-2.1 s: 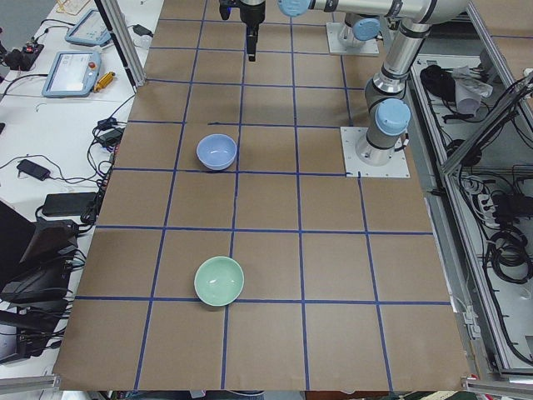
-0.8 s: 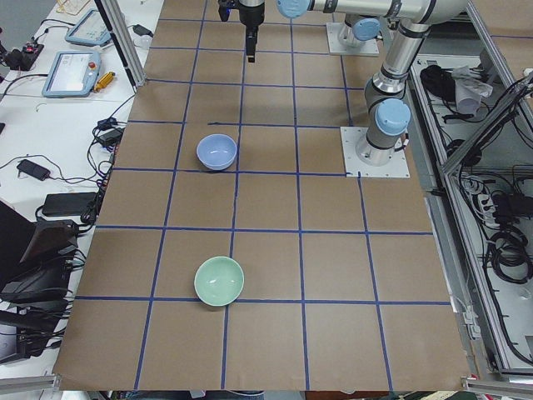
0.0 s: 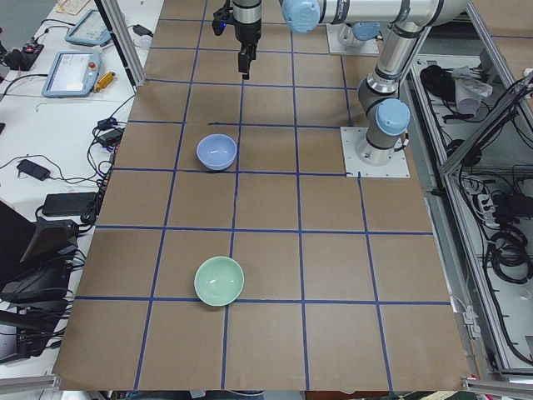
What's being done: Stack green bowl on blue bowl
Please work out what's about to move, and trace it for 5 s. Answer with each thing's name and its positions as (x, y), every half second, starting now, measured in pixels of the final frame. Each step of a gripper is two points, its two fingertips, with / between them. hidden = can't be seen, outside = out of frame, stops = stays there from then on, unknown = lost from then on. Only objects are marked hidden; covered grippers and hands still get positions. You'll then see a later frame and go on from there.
black two-finger gripper: (246, 79)/(252, 66) (245, 124)/(258, 108) (245, 168)/(264, 149) (242, 213)/(268, 193) (232, 258)/(264, 241) (232, 273)/(268, 259) (232, 281)/(269, 271) (230, 282)/(268, 274) (229, 284)/(266, 276) stops

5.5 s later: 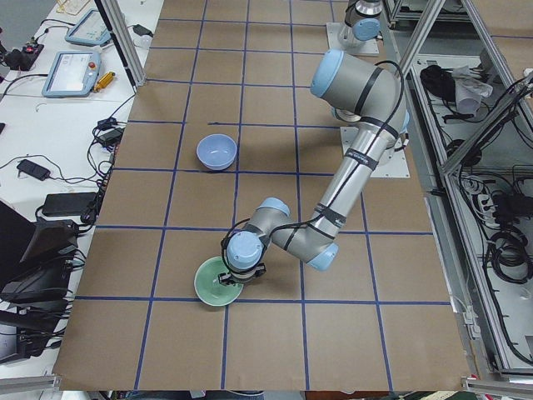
green bowl: (219, 281) (219, 282) (218, 284) (213, 268) (204, 235) (201, 194) (203, 146) (209, 135) (212, 137) (215, 144) (217, 149)
black two-finger gripper: (225, 285)/(260, 277) (229, 284)/(253, 279) (234, 284)/(246, 281) (231, 267)/(238, 266) (223, 236)/(229, 235) (220, 195)/(226, 195) (221, 147)/(227, 147) (228, 137)/(233, 137) (230, 139)/(235, 139) (225, 140)/(241, 139) (220, 131)/(246, 128)

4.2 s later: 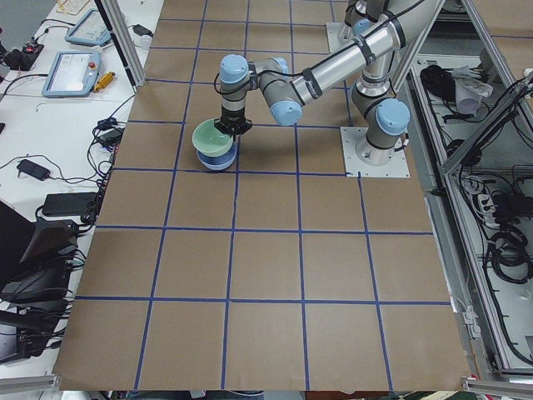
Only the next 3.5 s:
green bowl: (213, 138) (216, 146) stops
black two-finger gripper: (231, 140)/(236, 140) (222, 139)/(243, 139) (221, 123)/(246, 118) (225, 98)/(248, 88) (235, 84)/(248, 74) (244, 70)/(249, 59) (251, 66)/(252, 54) (256, 64)/(256, 53)

